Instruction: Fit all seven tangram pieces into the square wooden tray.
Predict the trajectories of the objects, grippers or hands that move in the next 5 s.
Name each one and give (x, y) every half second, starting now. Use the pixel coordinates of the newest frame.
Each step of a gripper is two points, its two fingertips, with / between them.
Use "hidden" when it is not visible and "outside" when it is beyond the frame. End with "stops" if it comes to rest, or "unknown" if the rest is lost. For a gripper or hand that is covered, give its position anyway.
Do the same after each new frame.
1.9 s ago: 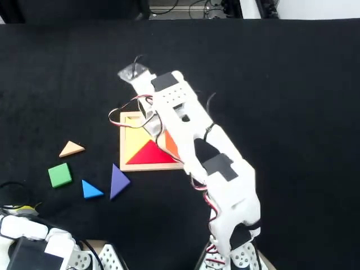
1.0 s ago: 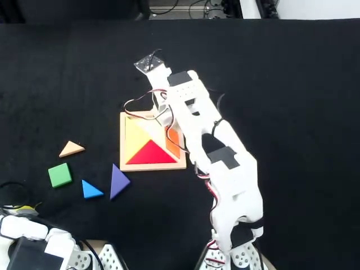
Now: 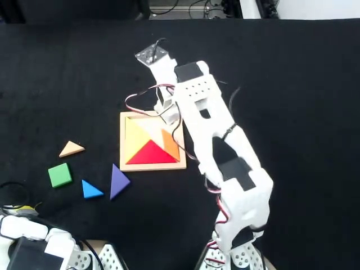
purple triangle: (118, 182) (118, 182) (118, 182) (116, 183) (112, 185) stops
left gripper: (33, 218)/(38, 211) (33, 218)/(38, 211) (33, 218)/(38, 211) (33, 218)/(38, 211) (33, 218)/(38, 211) (33, 215)/(40, 207) (33, 197)/(48, 187) (74, 180)/(100, 181) (100, 181)/(131, 188) (97, 188)/(127, 192) (99, 189)/(130, 193)
right gripper: (173, 124)/(178, 121) (152, 157)/(156, 152) (133, 193)/(136, 187) (126, 199)/(128, 193) (121, 197)/(124, 191) (123, 184)/(127, 179) (158, 130)/(165, 125) (209, 126)/(217, 124) (231, 155)/(239, 154) (232, 165)/(239, 164) (232, 167)/(239, 165)

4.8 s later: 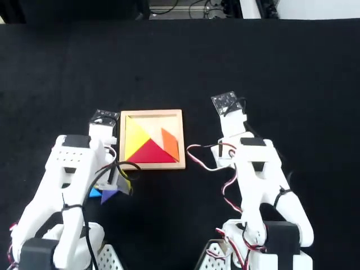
left gripper: (99, 188)/(129, 193) (100, 189)/(130, 194) (101, 190)/(130, 193) (102, 188)/(128, 190) (103, 187)/(126, 188) (103, 187)/(127, 187) (103, 187)/(130, 186) (103, 185)/(130, 183) (105, 181)/(125, 181) (102, 181)/(131, 189) (102, 181)/(132, 191)

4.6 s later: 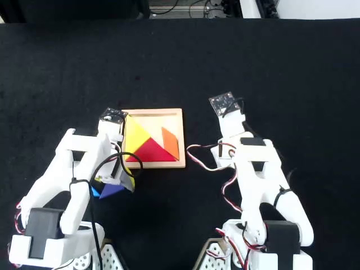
purple triangle: (112, 185) (112, 185) (112, 185) (112, 185) (112, 185) (112, 185) (111, 185) (109, 180) (113, 158) (142, 131) (163, 117)
left gripper: (101, 181)/(133, 191) (102, 181)/(132, 191) (102, 180)/(132, 191) (102, 179)/(132, 192) (102, 180)/(132, 190) (103, 180)/(130, 192) (103, 180)/(128, 190) (104, 175)/(121, 182) (109, 154)/(125, 157) (137, 129)/(152, 124) (156, 118)/(171, 109)
right gripper: (232, 167)/(239, 165) (232, 167)/(239, 165) (232, 167)/(239, 165) (232, 167)/(239, 165) (232, 167)/(239, 165) (232, 167)/(239, 165) (232, 167)/(239, 165) (232, 167)/(239, 165) (232, 167)/(239, 165) (243, 165)/(250, 164) (252, 162)/(259, 162)

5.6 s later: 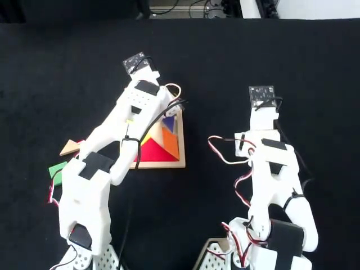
left gripper: (159, 120)/(175, 111) (160, 124)/(179, 115) (159, 128)/(182, 120) (158, 134)/(181, 125) (167, 139)/(187, 132) (134, 121)/(157, 121) (86, 133)/(111, 133) (46, 172)/(70, 163) (50, 178)/(72, 163) (51, 177)/(75, 157) (52, 176)/(73, 160)

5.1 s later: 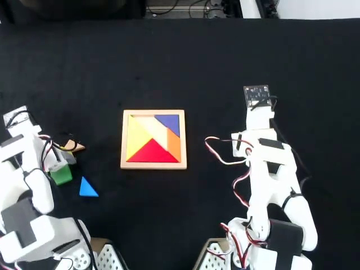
green square: (60, 173) (61, 173) (62, 158) (62, 144) (66, 133) (78, 134) (91, 134) (101, 135) stops
left gripper: (52, 176)/(73, 161) (53, 175)/(70, 163) (54, 159)/(73, 151) (55, 142)/(76, 138) (57, 130)/(77, 130) (58, 133)/(76, 136) (60, 136)/(75, 143) (62, 139)/(75, 149) (66, 140)/(80, 154) (65, 139)/(77, 152) (65, 138)/(75, 151)

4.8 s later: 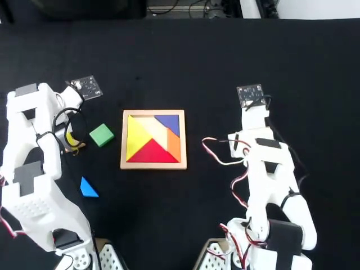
green square: (101, 135) (101, 135) (101, 135) (101, 134) (102, 132) (102, 129) stops
tan triangle: (72, 145) (72, 144) (72, 143) (72, 142) (75, 141) (78, 141) hidden hidden (78, 138) (80, 136) (80, 133)
blue triangle: (87, 189) (87, 189) (87, 189) (87, 187) (86, 185) (85, 183) stops
left gripper: (65, 138)/(76, 151) (65, 138)/(75, 152) (65, 138)/(73, 152) (66, 137)/(73, 153) (67, 137)/(74, 160) (67, 137)/(74, 167) (73, 136)/(86, 161) (77, 134)/(95, 151) (73, 132)/(91, 147) (77, 131)/(88, 152) (78, 129)/(85, 142)

